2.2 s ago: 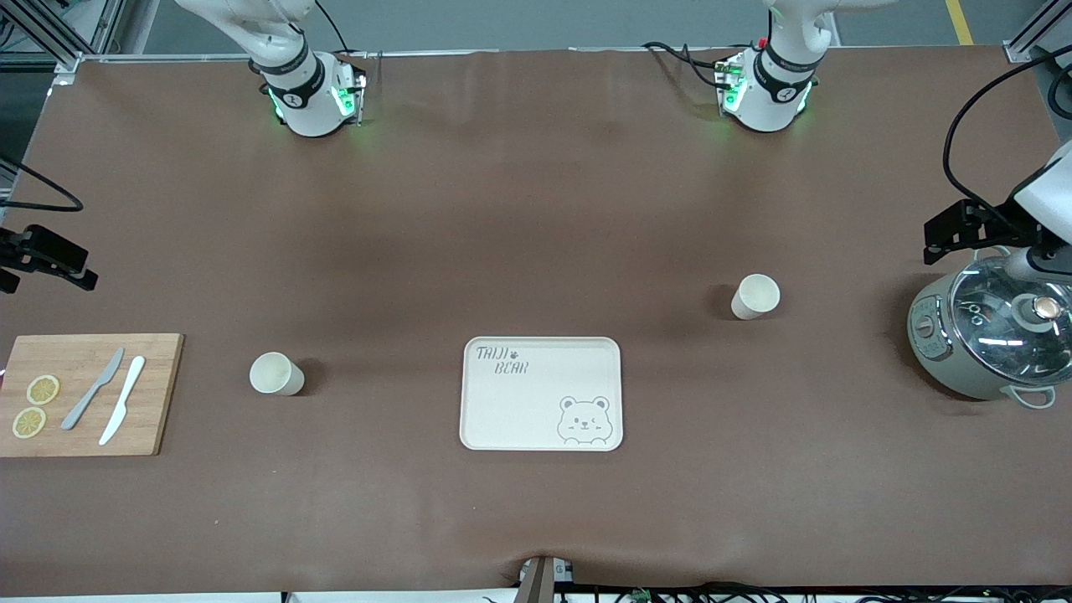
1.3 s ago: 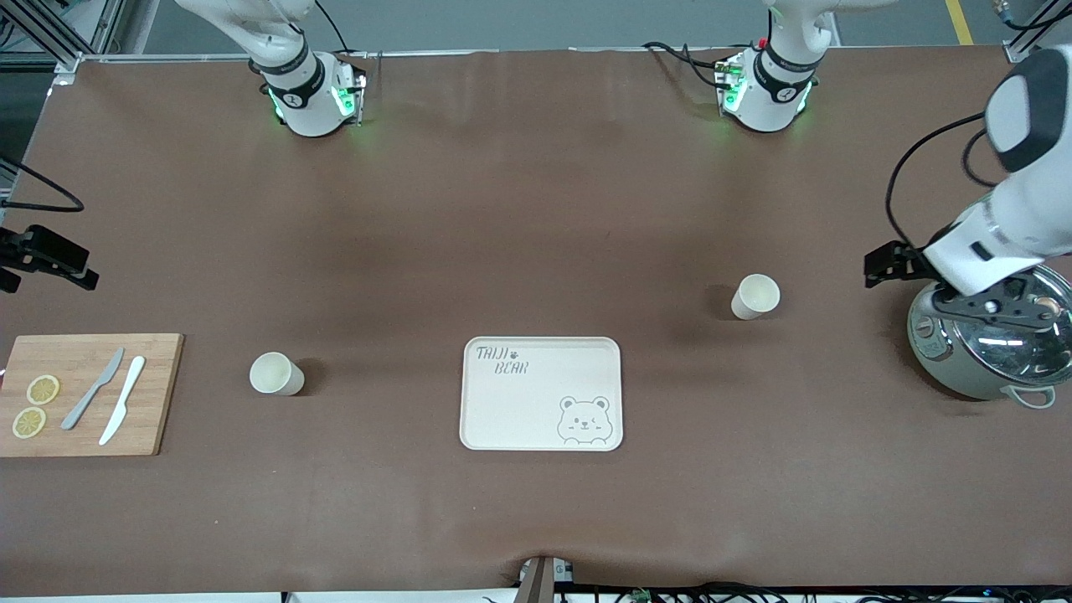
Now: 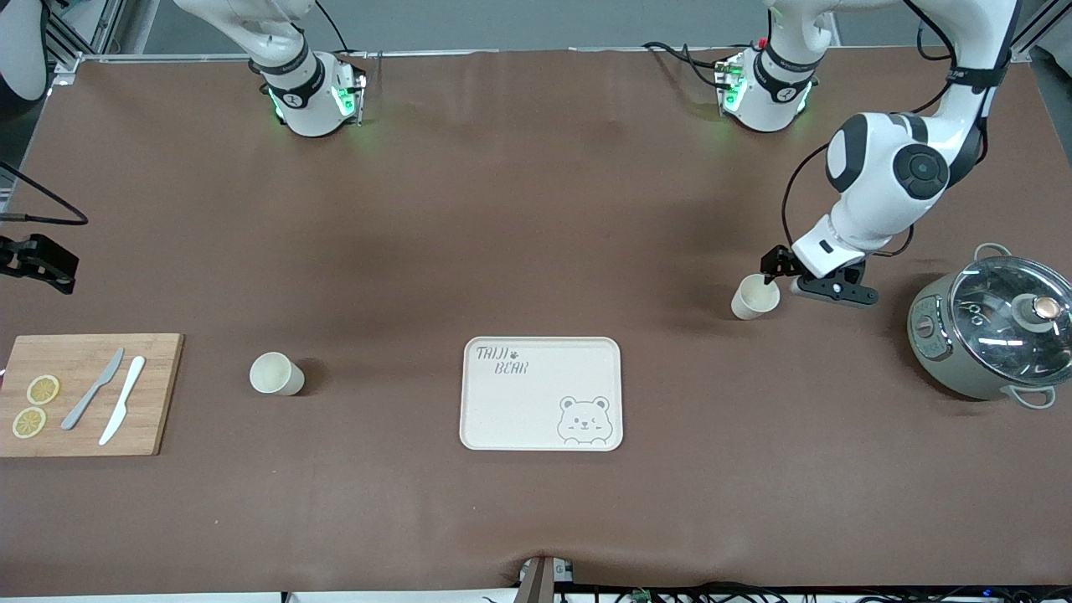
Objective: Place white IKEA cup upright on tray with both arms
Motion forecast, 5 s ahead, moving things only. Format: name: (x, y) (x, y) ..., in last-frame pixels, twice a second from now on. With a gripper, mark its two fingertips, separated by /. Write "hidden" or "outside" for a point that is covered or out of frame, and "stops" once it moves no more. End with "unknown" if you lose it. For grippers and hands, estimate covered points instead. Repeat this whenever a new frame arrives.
white cup: (755, 296) (755, 296) (755, 296) (742, 303) (689, 326) (636, 350) (612, 360) (596, 365) (588, 369) stops
robot's left gripper: (769, 281)/(815, 291) (756, 292)/(800, 301) (757, 298)/(788, 304) (769, 304)/(771, 304) (736, 321)/(738, 321) (650, 349)/(652, 349) (628, 367)/(630, 366) (610, 368)/(612, 368) (601, 372)/(603, 372) (601, 374)/(605, 373) (588, 378)/(623, 369)
robot's right gripper: outside/(68, 287) (27, 291)/(98, 290) (76, 310)/(140, 308) (119, 331)/(178, 328) (151, 369)/(205, 365) (172, 382)/(224, 376) (190, 387)/(239, 381) (204, 388)/(251, 382) (210, 383)/(256, 378) (220, 376)/(264, 371) (225, 376)/(269, 370)

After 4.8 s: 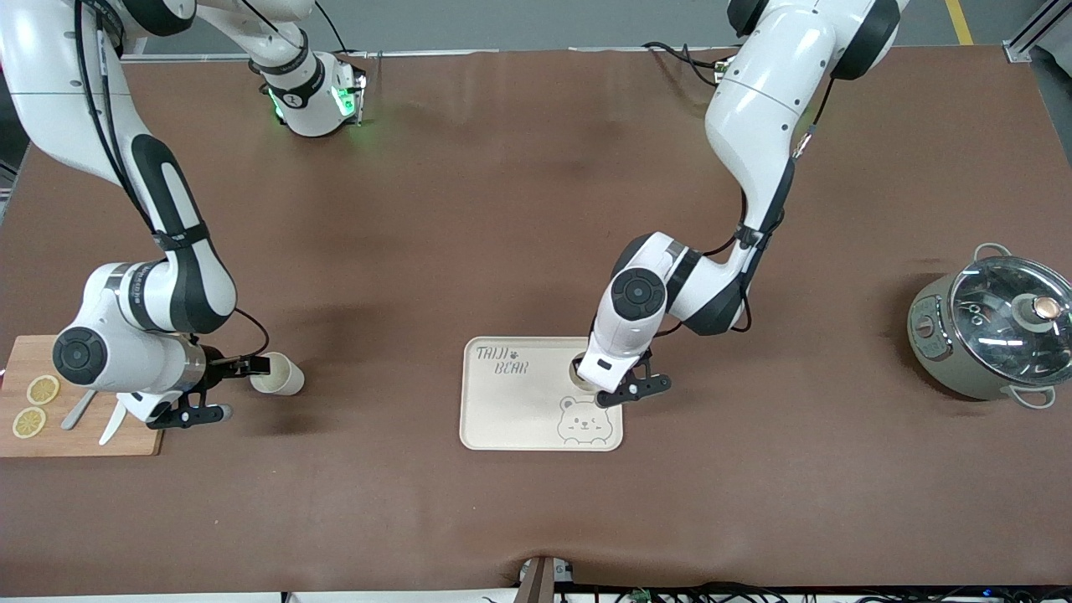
white cup: (276, 373) (276, 373) (276, 373) (276, 373) (274, 373) (273, 372) (286, 370) (335, 361) (426, 354) (481, 357) (504, 367)
robot's left gripper: (594, 377)/(617, 371) (588, 375)/(632, 362) (626, 374)/(675, 358) (745, 394)/(799, 381) (849, 393)/(906, 383) (892, 368)/(955, 363) (884, 302)/(953, 302) (918, 239)/(993, 240) (926, 219)/(1002, 220) (929, 228)/(1003, 233) (925, 233)/(999, 237)
robot's right gripper: (223, 376)/(267, 370) (230, 377)/(274, 371) (234, 379)/(278, 373) (237, 379)/(277, 373) (253, 377)/(267, 375) (261, 377)/(262, 376) (271, 375)/(273, 375) (333, 357)/(335, 358) (422, 345)/(424, 346) (488, 351)/(489, 352) (496, 363)/(497, 364)

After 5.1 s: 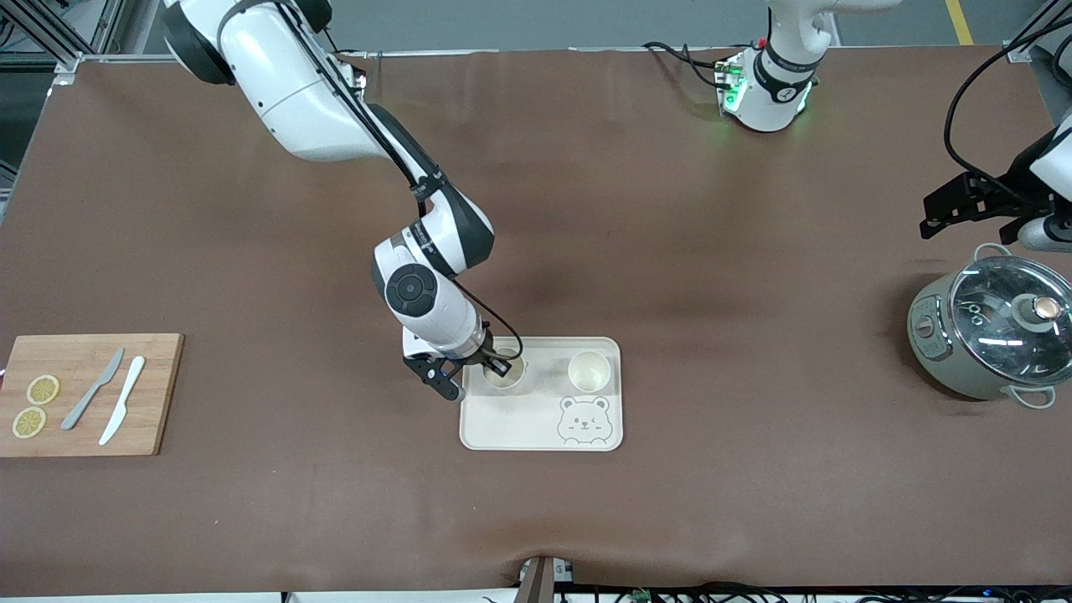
robot's right gripper: (497, 364)/(498, 365) (498, 368)/(500, 369) (486, 361)/(508, 377) (478, 356)/(512, 381) (479, 356)/(513, 381) (456, 318)/(496, 346) (368, 229)/(419, 257) (206, 165)/(266, 181) (53, 196)/(115, 202) (34, 206)/(102, 211) (24, 204)/(95, 206)

